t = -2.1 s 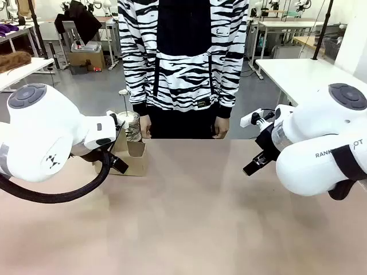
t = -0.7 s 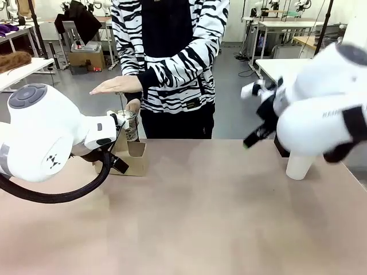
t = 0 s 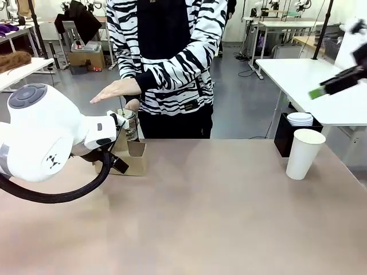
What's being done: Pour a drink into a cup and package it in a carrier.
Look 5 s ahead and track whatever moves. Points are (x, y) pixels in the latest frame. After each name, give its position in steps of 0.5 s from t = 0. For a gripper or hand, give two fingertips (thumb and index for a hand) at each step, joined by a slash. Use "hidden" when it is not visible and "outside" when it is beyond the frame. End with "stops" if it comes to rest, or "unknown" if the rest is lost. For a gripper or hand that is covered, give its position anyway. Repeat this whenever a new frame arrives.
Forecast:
glass French press: (128, 125) (128, 125) (128, 125) (128, 125) (129, 125) (143, 112) (154, 102) (154, 100) (151, 105) (154, 102) (160, 98)
white paper cup: (304, 154) (304, 154) (304, 154) (304, 154) (304, 154) (304, 154) (304, 154) (304, 154) (304, 154) (304, 154) (301, 145)
hand on the left: (126, 109)/(130, 115) (126, 109)/(130, 115) (126, 110)/(130, 115) (126, 110)/(130, 115) (127, 110)/(130, 115) (140, 91)/(140, 97) (150, 76)/(147, 85) (147, 77)/(144, 87) (144, 80)/(141, 91) (147, 78)/(144, 89) (154, 74)/(151, 86)
hand on the right: (108, 96)/(90, 103) (109, 100)/(92, 108) (111, 104)/(95, 112) (117, 111)/(104, 115) (117, 111)/(104, 115) (138, 93)/(126, 96) (155, 78)/(143, 80) (154, 77)/(143, 79) (150, 80)/(139, 83) (155, 77)/(143, 80) (162, 73)/(152, 74)
robot's right gripper: (320, 88)/(309, 96) (340, 115)/(334, 120) (340, 111)/(336, 117) (354, 133)/(353, 142) (334, 151)/(332, 163) (323, 152)/(319, 163) (321, 153)/(317, 164) (312, 152)/(308, 163) (302, 150)/(298, 160) (296, 148)/(292, 157) (295, 149)/(292, 157)

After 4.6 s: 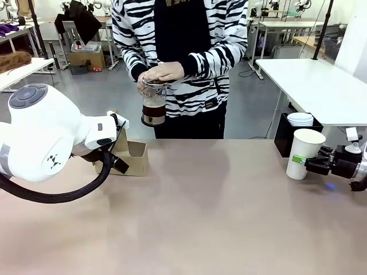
glass French press: (154, 102) (161, 97) (168, 92) (175, 91) (183, 93) (198, 99) (200, 102) (202, 104) stops
white paper cup: (304, 154) (300, 142) (296, 131) (269, 128) (227, 130) stops
hand on the left: (147, 77)/(145, 89) (156, 73)/(152, 85) (164, 69)/(159, 81) (171, 69)/(167, 80) (177, 73)/(174, 81) (194, 80)/(190, 88) (204, 80)/(199, 91) (212, 81)/(205, 92) (215, 81)/(208, 93) (214, 82)/(207, 93) (198, 87)/(195, 97)
hand on the right: (155, 77)/(144, 79) (164, 72)/(154, 73) (173, 68)/(165, 67) (179, 64)/(177, 66) (184, 59)/(190, 70) (194, 66)/(206, 77) (203, 73)/(216, 84) (208, 77)/(222, 88) (210, 77)/(225, 90) (210, 77)/(223, 89) (198, 74)/(208, 83)
robot's right gripper: (296, 148)/(292, 158) (295, 148)/(292, 157) (302, 131)/(297, 140) (246, 115)/(240, 122) (222, 126)/(216, 133) stops

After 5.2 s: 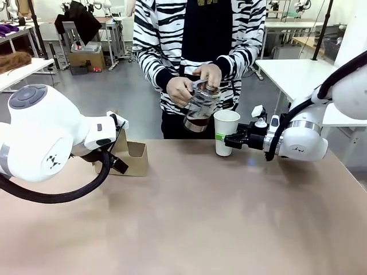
glass French press: (202, 107) (151, 116) (118, 123) (113, 126) stops
white plastic lid: hidden hidden hidden hidden hidden hidden (302, 92) (264, 103) (227, 115) stops
hand on the left: (192, 89)/(190, 98) (151, 97)/(149, 104) (124, 103)/(121, 109) (123, 110)/(120, 116) (145, 128)/(141, 134) (163, 138)/(159, 145) (185, 131)/(185, 135) (206, 133)/(210, 141) (212, 142)/(216, 153) (210, 140)/(211, 150) (207, 138)/(206, 147)
hand on the right: (193, 73)/(202, 80) (151, 89)/(147, 93) (123, 101)/(111, 103) (132, 107)/(121, 110) (199, 113)/(198, 119) (258, 112)/(264, 118) (289, 100)/(300, 101) (257, 101)/(263, 105) (223, 104)/(222, 115) (224, 99)/(228, 109) (225, 93)/(234, 104)

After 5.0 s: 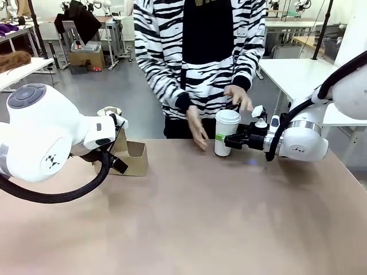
glass French press: (113, 126) (113, 126) (113, 126) (122, 123) (178, 110) (230, 89) (257, 78) (280, 70) (290, 62) (293, 55) (304, 57)
hand on the left: (207, 138)/(206, 147) (168, 126)/(169, 134) (130, 114)/(131, 120) (123, 106)/(126, 111) (171, 95)/(170, 103) (222, 78)/(220, 86) (251, 69)/(249, 77) (275, 63)/(273, 70) (286, 55)/(284, 62) (288, 47)/(285, 54) (300, 50)/(297, 57)
hand on the right: (225, 93)/(234, 104) (226, 104)/(232, 113) (227, 115)/(230, 122) (228, 117)/(229, 124) (220, 108)/(221, 113) (215, 96)/(216, 101) outside outside outside outside outside

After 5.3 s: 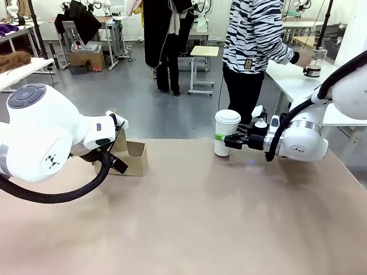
white paper cup: (226, 133) (226, 133) (226, 133) (231, 117) (243, 94) (257, 69) (262, 59) stops
white plastic lid: (228, 116) (228, 116) (228, 116) (233, 98) (247, 69) (263, 39) (269, 26) stops
hand on the left: (311, 56)/(309, 62) (317, 60)/(314, 66) (317, 60)/(315, 68) (279, 70)/(277, 77) (243, 77)/(241, 83) (209, 82)/(207, 87) (192, 85)/(190, 89) (186, 85)/(183, 90) (175, 87)/(172, 91) (162, 88)/(160, 93) (154, 90)/(151, 95)
hand on the right: outside outside outside outside outside outside outside (235, 88)/(235, 92) (223, 88)/(223, 91) (209, 88)/(208, 91) (200, 89)/(198, 92)
robot's left gripper: (125, 171)/(106, 159) (125, 171)/(106, 159) (125, 171)/(106, 159) (125, 171)/(106, 159) (125, 171)/(106, 158) (125, 171)/(106, 159) (125, 171)/(106, 159) (124, 168)/(105, 155) (117, 136)/(91, 128) (126, 107)/(98, 104) (131, 111)/(104, 109)
robot's right gripper: (222, 129)/(216, 136) (222, 129)/(216, 136) (222, 129)/(216, 136) (225, 117)/(219, 125) (244, 62)/(238, 69) (255, 52)/(249, 60) stops

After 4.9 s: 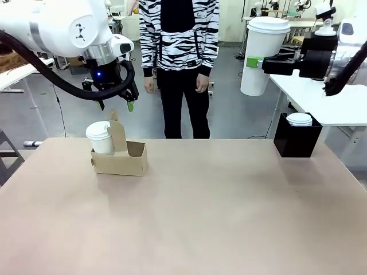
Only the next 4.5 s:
white paper cup: (262, 58) (262, 58) (262, 58) (262, 58) (262, 58) (262, 58) (262, 58) (262, 58) (257, 66) (245, 85)
white plastic lid: (269, 25) (269, 25) (269, 25) (269, 25) (269, 25) (269, 25) (269, 25) (269, 25) (264, 33) (250, 54)
brown cardboard cup carrier: (119, 152) (119, 152) (119, 152) (119, 152) (124, 147) (153, 161) (183, 187) (188, 193) stops
white paper cup with lid: (104, 145) (104, 145) (104, 145) (104, 145) (107, 139) (134, 154) (164, 181) (170, 187) stops
hand on the left: (153, 89)/(150, 94) (158, 93)/(156, 97) (163, 95)/(161, 100) (165, 97)/(163, 101) (161, 106)/(158, 110) (152, 112)/(151, 117) (158, 116)/(156, 122) (172, 119)/(169, 124) (169, 124)/(167, 130) (157, 136)/(154, 143)
hand on the right: (198, 88)/(196, 91) (208, 93)/(207, 97) (217, 98)/(216, 102) (222, 103)/(220, 107) (218, 104)/(216, 107) (215, 106)/(213, 109) (224, 114)/(222, 117) (236, 126)/(234, 129) (236, 129)/(234, 133) (227, 126)/(224, 130)
robot's left gripper: (132, 110)/(105, 108) (118, 116)/(115, 116) (121, 119)/(111, 119) (115, 121)/(115, 121) (118, 115)/(117, 115) (149, 116)/(148, 116) (186, 150)/(185, 150) (189, 158)/(189, 158) (198, 155)/(182, 155) (197, 144)/(179, 143)
robot's right gripper: (253, 54)/(248, 61) (253, 54)/(248, 61) (253, 54)/(248, 61) (253, 54)/(248, 61) (253, 54)/(248, 61) (253, 54)/(248, 61) (253, 54)/(248, 61) (253, 54)/(248, 61) (253, 54)/(248, 61) (238, 78)/(236, 85)

